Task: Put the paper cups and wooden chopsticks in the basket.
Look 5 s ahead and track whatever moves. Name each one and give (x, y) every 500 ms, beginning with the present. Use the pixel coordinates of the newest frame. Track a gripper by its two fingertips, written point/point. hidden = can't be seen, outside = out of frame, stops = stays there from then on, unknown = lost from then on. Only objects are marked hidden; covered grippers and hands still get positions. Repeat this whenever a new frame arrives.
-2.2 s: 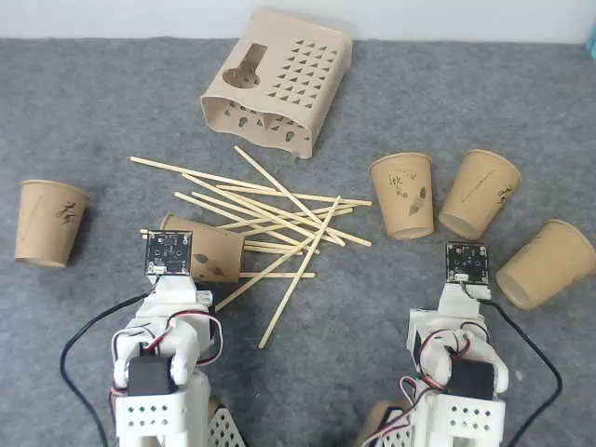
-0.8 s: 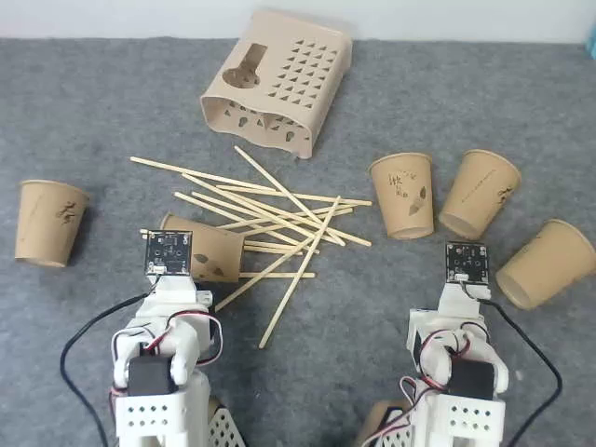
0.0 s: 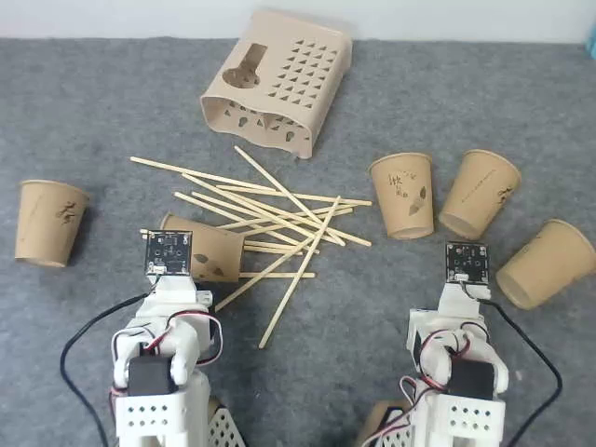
beige perforated plastic basket: (277, 84) (277, 84) (277, 84) (277, 84) (277, 84) (278, 83) (279, 82) (278, 86) (273, 99) (267, 111) (261, 108)
left gripper: (179, 272)/(190, 272) (193, 272)/(204, 274) (154, 263)/(165, 261) (148, 231)/(164, 223) (179, 184)/(204, 169) (211, 145)/(240, 119) (222, 122)/(247, 84) (230, 105)/(251, 64) (231, 96)/(250, 68) (233, 90)/(250, 73) (236, 90)/(259, 71)
right gripper: (463, 286)/(452, 286) (470, 287)/(459, 285) (474, 285)/(463, 285) (476, 277)/(464, 278) stops

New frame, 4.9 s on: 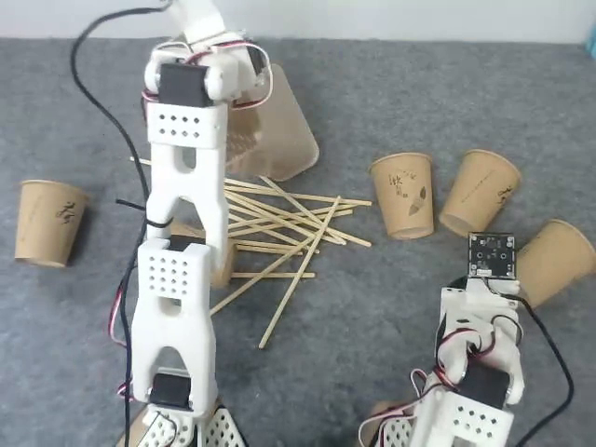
beige perforated plastic basket: (260, 114) (266, 84) (265, 85) (265, 85) (265, 85) (264, 91) (266, 95) (273, 96) (277, 96) stops
left gripper: (235, 93)/(250, 80) (240, 78)/(292, 35) (205, 88)/(258, 61) (259, 90)/(321, 100) (277, 98)/(319, 121) (298, 97)/(325, 105) (316, 96)/(333, 93) (325, 95)/(349, 84) (311, 90)/(363, 68) (238, 80)/(283, 62) (148, 86)/(172, 66)

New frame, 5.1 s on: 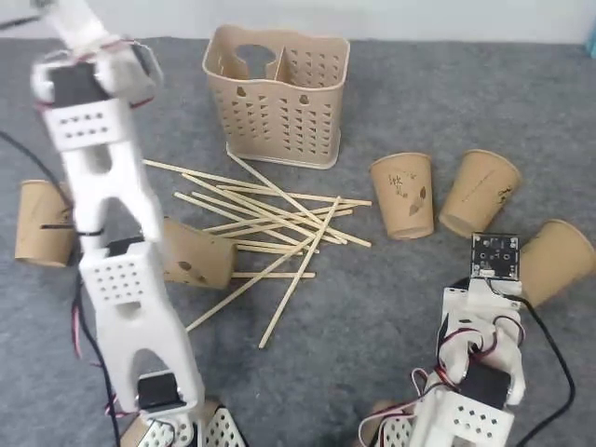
beige perforated plastic basket: (278, 96) (278, 96) (278, 96) (278, 96) (279, 96) (279, 96) (280, 97) (296, 102) (299, 105) (287, 102) (298, 101)
wooden chopstick: (287, 198) (287, 198) (287, 198) (287, 198) (287, 198) (287, 198) (287, 198) (287, 198) (287, 196) (290, 191) (293, 187)
left gripper: (130, 88)/(150, 67) (170, 113)/(186, 99) (210, 139)/(222, 131) (164, 127)/(178, 118) (147, 115)/(166, 104) (176, 104)/(201, 90) (204, 93)/(237, 76) (226, 99)/(249, 90) (228, 106)/(242, 102) (216, 103)/(230, 99) (227, 102)/(241, 99)

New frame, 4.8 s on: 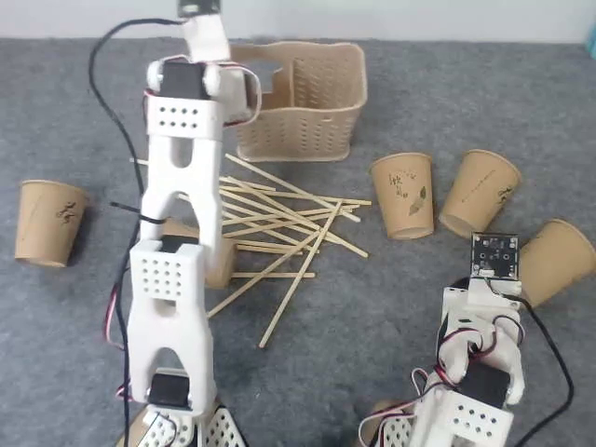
beige perforated plastic basket: (292, 100) (305, 103) (305, 99) (304, 95) (304, 95) (304, 95) (304, 95) (304, 95) (300, 99) (293, 104) (293, 104)
left gripper: (222, 99)/(236, 95) (235, 107)/(249, 104) (208, 97)/(241, 83) (182, 87)/(234, 61) (155, 108)/(210, 85) (160, 91)/(212, 67) (188, 92)/(239, 68) (215, 93)/(266, 69) (221, 96)/(246, 86) (223, 97)/(237, 91) (220, 92)/(234, 87)
right gripper: (480, 277)/(468, 277) (480, 277)/(468, 277) (488, 272)/(476, 271) (497, 267)/(485, 265) (546, 214)/(527, 207) (477, 95)/(454, 93) (431, 95)/(408, 93) (385, 95)/(362, 93) (375, 101)/(359, 101) (371, 107)/(356, 106) (371, 108)/(357, 106)

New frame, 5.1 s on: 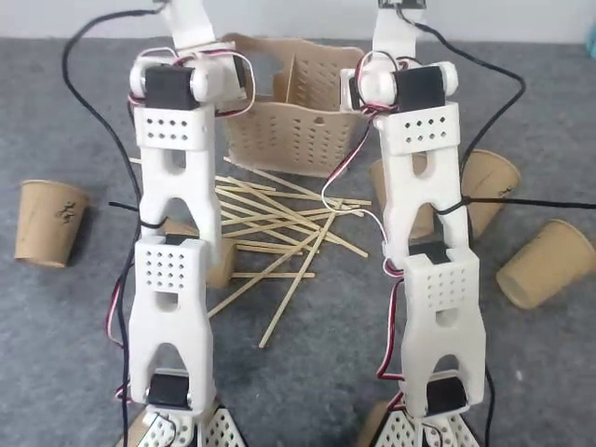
beige perforated plastic basket: (292, 104) (309, 114) (328, 106) (305, 114) (305, 116) (304, 119) (304, 121) (312, 118) (312, 118) (293, 119) (299, 115)
left gripper: (220, 91)/(234, 86) (235, 88)/(249, 79) (253, 84)/(267, 75) (235, 100)/(249, 93) (233, 99)/(251, 90) (231, 99)/(253, 87) (229, 99)/(255, 84) (223, 101)/(266, 77) (220, 97)/(237, 86) (216, 104)/(232, 99) (201, 90)/(219, 79)
right gripper: (371, 108)/(357, 106) (387, 110)/(373, 108) (403, 102)/(389, 100) (386, 119)/(372, 117) (385, 122)/(369, 121) (384, 125)/(367, 125) (384, 129)/(365, 129) (421, 102)/(399, 102) (449, 135)/(428, 133) (415, 181)/(398, 183) (380, 194)/(363, 194)

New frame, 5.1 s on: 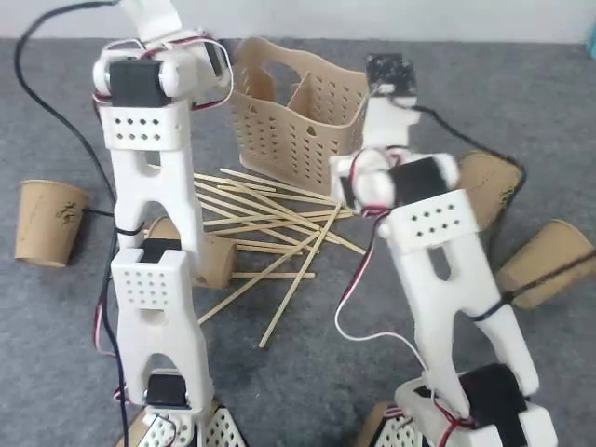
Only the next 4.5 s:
left gripper: (197, 88)/(216, 75) (174, 107)/(191, 97) (163, 128)/(179, 119) (163, 134)/(180, 125) (165, 137)/(182, 127) (165, 140)/(182, 131) (142, 151)/(165, 141) (84, 172)/(121, 159) (48, 184)/(93, 169) (47, 183)/(88, 166)
right gripper: (372, 197)/(357, 197) (347, 206)/(332, 204) (343, 193)/(327, 188) (356, 179)/(340, 172) (373, 169)/(358, 160) (403, 183)/(388, 175) (411, 196)/(396, 190) (384, 206)/(370, 203) (369, 211)/(354, 211) (369, 211)/(354, 211)

